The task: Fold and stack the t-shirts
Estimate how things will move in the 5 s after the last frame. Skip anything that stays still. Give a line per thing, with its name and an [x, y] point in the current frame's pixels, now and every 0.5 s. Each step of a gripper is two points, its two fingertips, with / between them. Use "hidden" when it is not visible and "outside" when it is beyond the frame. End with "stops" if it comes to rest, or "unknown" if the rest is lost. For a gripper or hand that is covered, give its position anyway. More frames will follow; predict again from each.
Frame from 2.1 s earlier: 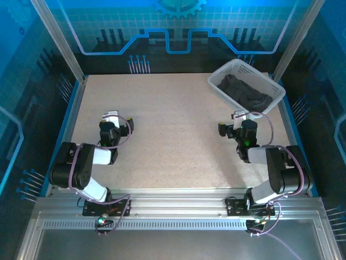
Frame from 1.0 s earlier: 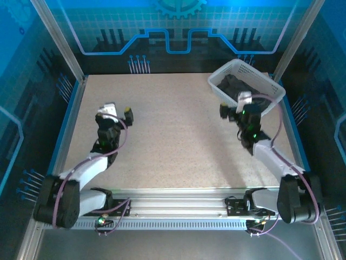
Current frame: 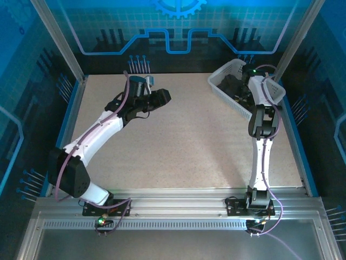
dark gray t-shirt: [243, 94] [218, 105] [192, 117] [171, 126] [169, 127] [167, 127] [169, 128] [163, 133] [161, 134] [161, 134] [157, 135]
robot's left gripper: [162, 101]/[169, 97] [160, 99]/[165, 96] [150, 100]/[157, 97] [136, 108]/[143, 103] [165, 143]/[175, 139] [184, 142]/[194, 144] [162, 138]/[162, 138] [133, 150]/[139, 143] [168, 126]/[181, 125] [160, 135]/[168, 139] [149, 126]/[149, 126]
robot's right gripper: [238, 102]/[246, 105] [250, 77]/[250, 77] [240, 40]/[241, 40] [176, 99]/[188, 102] [205, 130]/[214, 132] [218, 136]/[226, 139] [214, 138]/[221, 141] [191, 140]/[199, 142] [196, 131]/[204, 134] [204, 126]/[212, 130] [198, 128]/[205, 131]

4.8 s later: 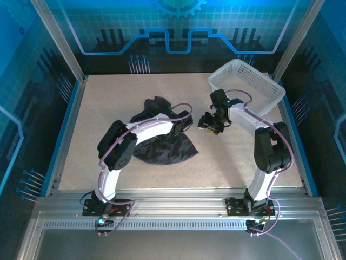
dark gray t-shirt: [161, 134] [151, 135] [149, 137] [150, 137] [159, 109] [174, 62] [149, 123] [148, 129] [148, 128] [148, 127] [158, 119]
robot's left gripper: [158, 136]/[158, 136] [124, 114]/[124, 113] [110, 122]/[110, 122] [116, 111]/[116, 111] [124, 98]/[124, 98] [143, 27]/[143, 27] [123, 81]/[124, 81] [120, 102]/[121, 102] [115, 102]/[115, 102] [116, 99]/[116, 99] [110, 26]/[111, 26]
robot's right gripper: [201, 128]/[208, 131] [189, 128]/[197, 131] [161, 116]/[168, 120] [150, 130]/[161, 132] [153, 123]/[153, 123] [195, 51]/[195, 51] [154, 118]/[165, 118] [176, 108]/[185, 109] [181, 116]/[191, 114] [186, 116]/[186, 116] [203, 46]/[204, 46]

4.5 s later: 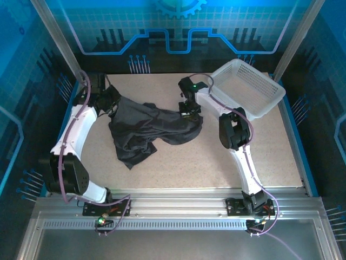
dark gray t-shirt: [148, 127] [158, 119] [168, 112] [173, 108] [174, 108] [171, 111] stops
white plastic basket: [247, 89] [247, 89] [247, 89] [247, 89] [253, 88] [259, 88] stops
robot's left gripper: [116, 98]/[117, 98] [110, 25]/[110, 25] [108, 106]/[112, 98] [121, 117]/[126, 109] [135, 121]/[139, 115] [117, 135]/[121, 129] [123, 125]/[127, 119] [136, 113]/[143, 107] [139, 109]/[148, 105] [146, 107]/[147, 106] [146, 102]/[146, 102]
robot's right gripper: [186, 116]/[186, 116] [204, 46]/[204, 46] [209, 103]/[217, 106] [213, 113]/[220, 115] [213, 100]/[219, 102] [221, 96]/[226, 98] [206, 92]/[214, 94] [195, 112]/[203, 113] [191, 111]/[199, 111] [192, 112]/[200, 113] [207, 107]/[214, 109]

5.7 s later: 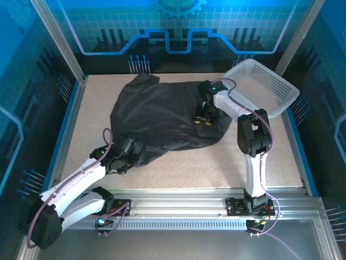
dark gray t-shirt: [165, 117] [165, 117] [167, 118] [168, 119] [170, 121] [172, 124] stops
robot's left gripper: [132, 162]/[133, 162] [132, 163]/[132, 163] [131, 165]/[131, 165] [128, 166]/[128, 166] [124, 164]/[124, 164] [124, 164]/[124, 164] [123, 164]/[124, 164] [124, 164]/[124, 164] [126, 164]/[126, 164] [124, 159]/[133, 155] [119, 146]/[125, 139]
robot's right gripper: [198, 122]/[206, 123] [202, 125]/[203, 126] [229, 121]/[230, 121] [246, 126]/[246, 126] [248, 127]/[248, 127] [241, 134]/[241, 135] [244, 130]/[248, 132] [248, 147]/[254, 152] [243, 147]/[248, 153] [246, 147]/[246, 147] [249, 142]/[249, 142]

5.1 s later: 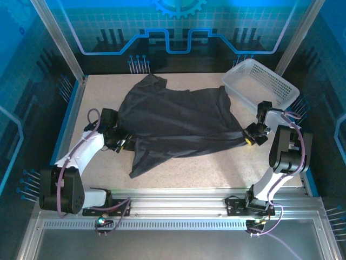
dark gray t-shirt: [174, 123] [174, 123] [174, 112] [166, 85] [158, 71] [152, 69] [152, 69] [159, 96] [162, 114] [161, 117] [158, 125]
robot's left gripper: [122, 146]/[129, 138] [132, 145]/[136, 138] [131, 127]/[131, 127] [93, 64]/[94, 64] [53, 44]/[53, 43] [86, 53]/[86, 52] [55, 18]/[55, 18] [101, 141]/[101, 130] [119, 147]/[121, 143] [122, 154]/[123, 151] [109, 163]/[114, 154]
robot's right gripper: [249, 142]/[249, 142] [248, 142]/[248, 143] [242, 127]/[242, 127] [253, 59]/[253, 59] [270, 48]/[270, 49] [221, 43]/[221, 44] [241, 36]/[241, 36] [234, 124]/[241, 132] [218, 127]/[222, 129] [218, 133]/[221, 135] [222, 140]/[227, 142]

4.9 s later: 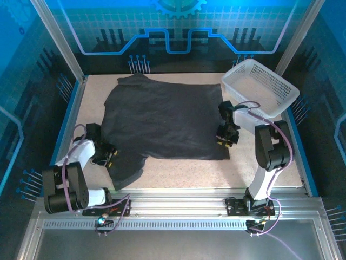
dark gray t-shirt: [158, 125] [158, 125] [158, 125] [158, 125] [158, 125] [160, 123] [161, 122] [163, 125] [166, 124] [170, 120] [169, 116]
robot's left gripper: [110, 162]/[114, 155] [107, 174]/[115, 164] [109, 182]/[116, 173] [111, 183]/[117, 174] [112, 180]/[118, 171] [117, 181]/[124, 172] [122, 186]/[128, 178] [123, 179]/[123, 179] [115, 178]/[115, 178] [120, 141]/[120, 140] [119, 116]/[119, 116]
robot's right gripper: [221, 143]/[226, 145] [226, 145]/[234, 149] [230, 155]/[237, 160] [226, 155]/[234, 161] [225, 159]/[230, 163] [234, 144]/[234, 145] [234, 142]/[234, 142] [235, 148]/[236, 148] [235, 164]/[235, 164] [234, 140]/[235, 141] [232, 130]/[232, 130]

